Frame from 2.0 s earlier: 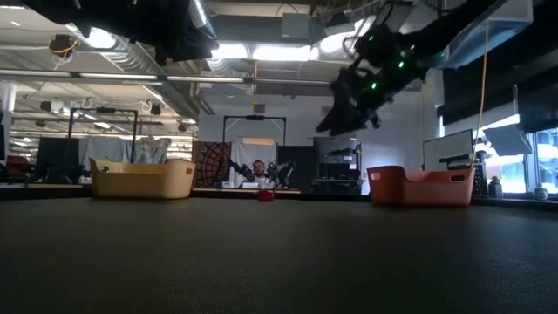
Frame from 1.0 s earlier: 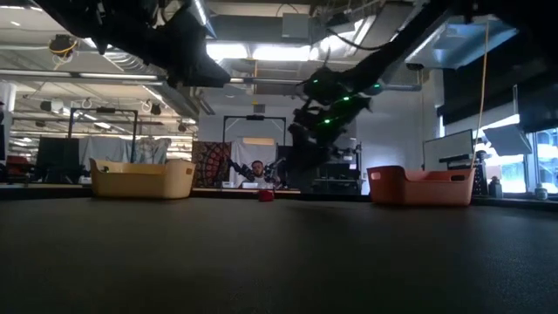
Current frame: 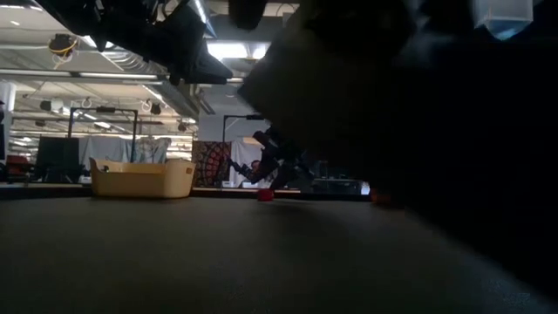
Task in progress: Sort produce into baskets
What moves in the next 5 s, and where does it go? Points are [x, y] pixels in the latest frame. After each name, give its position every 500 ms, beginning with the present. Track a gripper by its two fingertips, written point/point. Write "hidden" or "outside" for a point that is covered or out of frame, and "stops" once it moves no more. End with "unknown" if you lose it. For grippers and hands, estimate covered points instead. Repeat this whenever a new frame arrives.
small red fruit: [265, 194] [262, 194] [260, 194] [258, 196] [258, 196] [258, 196] [258, 196] [258, 196] [260, 196] [263, 196] [273, 150]
left gripper: [234, 75]/[226, 83] [233, 77]/[226, 84] [232, 76]/[225, 84] [232, 78]/[225, 86] [241, 101]/[233, 107] [249, 124]/[239, 128] [256, 147]/[242, 148] [264, 177]/[255, 180] [262, 191]/[258, 197] [264, 195]/[262, 201] [274, 150]/[269, 154]
right gripper: [252, 181]/[270, 190] [251, 185]/[270, 193] [251, 187]/[268, 194] [254, 180]/[268, 186] [287, 163]/[299, 166] [318, 142]/[328, 146] [345, 122]/[355, 127] [347, 123]/[357, 128] [348, 123]/[357, 128] [349, 123]/[357, 129] [367, 131]/[374, 138]

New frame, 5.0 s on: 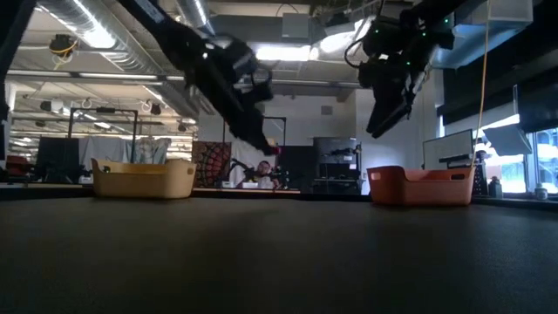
small red fruit: [273, 150] [271, 114] [289, 91] [303, 72] [304, 69] [303, 67] [307, 69] [345, 79] [430, 92] hidden hidden
left gripper: [274, 150]/[269, 154] [272, 114]/[267, 120] [292, 90]/[285, 100] [306, 71]/[296, 84] [307, 68]/[297, 81] [306, 67]/[298, 81] [301, 67]/[295, 80] [281, 68]/[280, 79] [271, 79]/[268, 85] stops
right gripper: [367, 131]/[374, 138] [378, 124]/[382, 127] [376, 130]/[380, 134] [334, 80]/[337, 96] [305, 53]/[311, 71] [301, 59]/[305, 71] [303, 62]/[308, 73] [338, 73]/[344, 83] [425, 85]/[435, 99] outside outside

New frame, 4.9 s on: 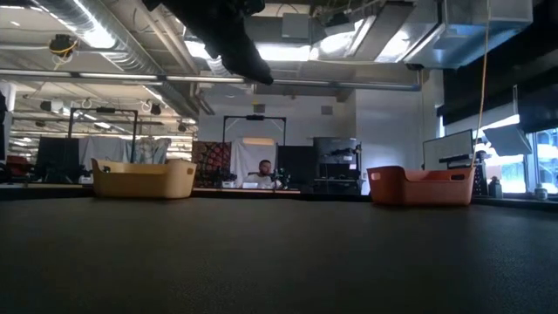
left gripper: [273, 79]/[269, 85] [274, 78]/[270, 85] [274, 78]/[270, 85] [268, 80]/[265, 86] [229, 82]/[226, 89] [147, 58]/[143, 66] [65, 33]/[61, 43] outside outside outside outside
right gripper: outside outside outside outside outside outside [429, 80]/[433, 93] [429, 81]/[434, 95] [429, 83]/[434, 97] [433, 83]/[436, 98] [421, 66]/[421, 87]

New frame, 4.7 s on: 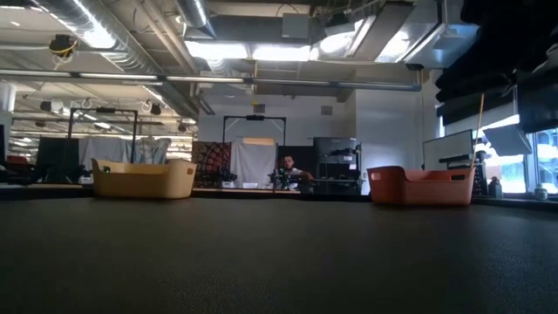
green vegetable: hidden hidden [176, 46] [244, 36] [278, 36] [295, 34] [298, 26] [298, 25] [306, 28] [358, 66] [389, 111]
left gripper: outside outside [182, 40]/[174, 56] [249, 31]/[242, 45] [282, 33]/[276, 45] [299, 31]/[293, 45] [301, 24]/[295, 36] [300, 21]/[294, 35] [286, 21]/[285, 36] [248, 36]/[245, 45] [240, 42]/[235, 49]
right gripper: [435, 83]/[437, 99] [412, 55]/[411, 80] [382, 27]/[380, 57] [333, 9]/[336, 31] [317, 23]/[325, 44] [303, 8]/[308, 30] [295, 12]/[299, 26] [292, 14]/[297, 26] [302, 18]/[306, 30] [355, 58]/[360, 66] [385, 103]/[391, 110]

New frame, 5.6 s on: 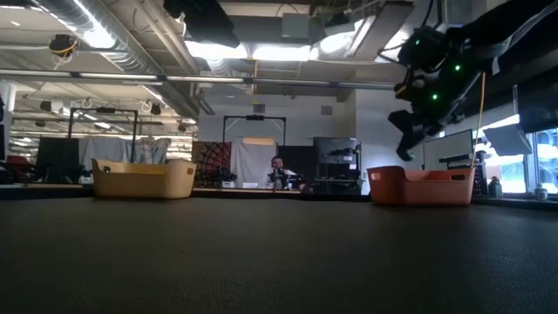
left gripper: [240, 42]/[235, 49] [240, 42]/[235, 49] [224, 49]/[219, 55] [183, 65]/[178, 71] [97, 56]/[89, 60] [49, 38]/[42, 44] [55, 19]/[51, 28] outside outside outside outside
right gripper: [398, 147]/[405, 152] [396, 160]/[401, 165] [381, 144]/[384, 147] [363, 123]/[366, 127] stops

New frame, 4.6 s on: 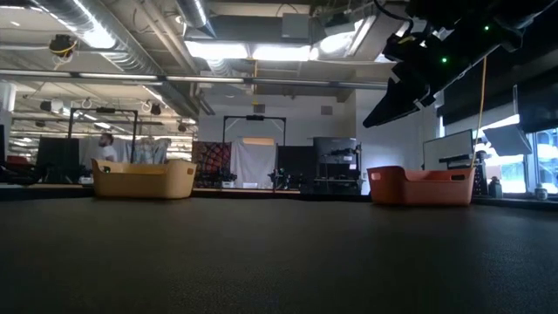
dark red produce item: hidden hidden [65, 66] [148, 45] [228, 39] [258, 35] [271, 32] [270, 32] [270, 34] [331, 57] [411, 58]
left gripper: outside outside [71, 59]/[57, 77] [152, 40]/[142, 56] [231, 34]/[228, 51] [261, 31]/[260, 48] [273, 29]/[273, 45] [273, 29]/[272, 45] [267, 28]/[271, 49] [246, 35]/[247, 51] [234, 39]/[233, 52]
right gripper: [363, 123]/[366, 127] [362, 123]/[366, 127] [361, 121]/[365, 126] [341, 80]/[348, 93] [308, 50]/[313, 72] [282, 25]/[290, 51] [266, 11]/[276, 37] [262, 17]/[273, 37] [262, 18]/[273, 38] [320, 43]/[340, 65] [398, 47]/[424, 63]

